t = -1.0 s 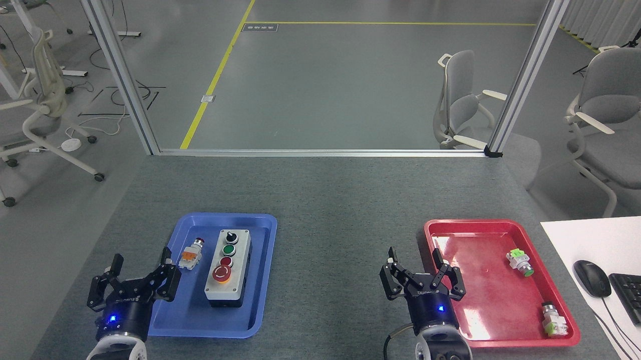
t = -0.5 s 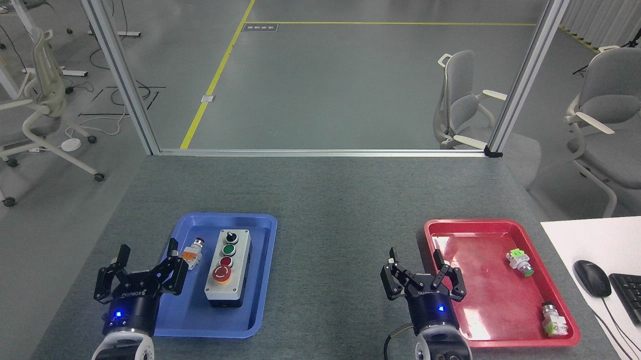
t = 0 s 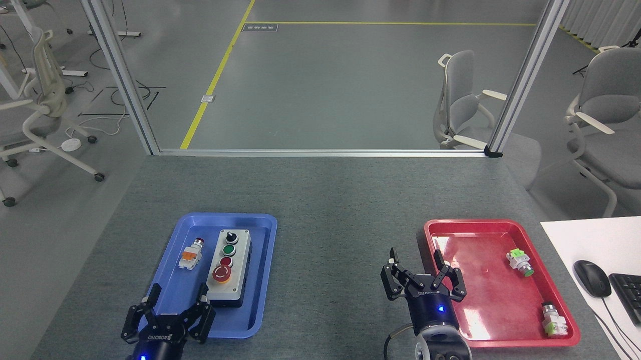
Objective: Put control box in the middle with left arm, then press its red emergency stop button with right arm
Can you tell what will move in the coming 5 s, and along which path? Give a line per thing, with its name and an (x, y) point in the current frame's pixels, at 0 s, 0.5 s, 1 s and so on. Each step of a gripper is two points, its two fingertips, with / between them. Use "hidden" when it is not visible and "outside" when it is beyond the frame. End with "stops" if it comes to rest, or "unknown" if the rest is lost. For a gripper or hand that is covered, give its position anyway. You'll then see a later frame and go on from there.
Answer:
grey control box with buttons: (228, 267) (228, 267) (228, 267) (228, 266) (229, 265) (244, 251) (290, 233) (361, 262) (368, 277) (365, 280) (362, 282)
robot's left gripper: (159, 287)/(201, 285) (200, 308)/(240, 310) (204, 295)/(243, 295) (203, 292)/(241, 291) (209, 275)/(236, 275) (226, 259)/(226, 259) (295, 240)/(295, 240) (354, 273)/(354, 273) (352, 281)/(362, 288) (338, 277)/(370, 298) (334, 280)/(367, 303)
robot's right gripper: (434, 252)/(394, 251) (432, 252)/(392, 251) (432, 253)/(392, 251) (432, 253)/(392, 251) (432, 253)/(392, 251) (432, 253)/(392, 251) (432, 253)/(392, 251) (450, 252)/(409, 249) (449, 253)/(409, 250) (448, 254)/(407, 251) (440, 255)/(401, 253)

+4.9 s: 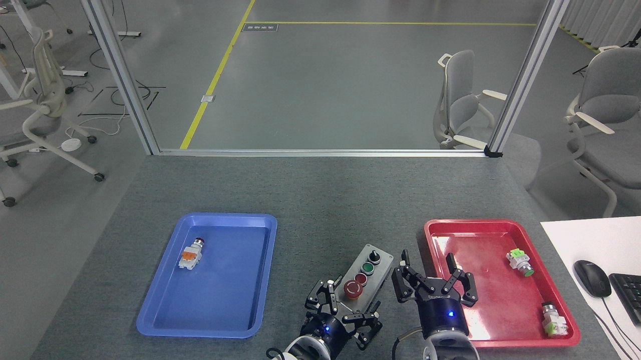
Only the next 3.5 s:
robot's left gripper: (341, 278)/(374, 300) (284, 298)/(317, 320) (156, 247)/(195, 251) (106, 228)/(146, 219) (111, 226)/(152, 215) (108, 225)/(149, 214) (125, 258)/(165, 248) (131, 264)/(171, 254)
robot's right gripper: (444, 255)/(405, 253) (420, 253)/(388, 255) (379, 253)/(370, 255) (342, 268)/(342, 268) (342, 281)/(342, 281) (365, 267)/(340, 272) (433, 260)/(393, 259) (480, 265)/(438, 260)

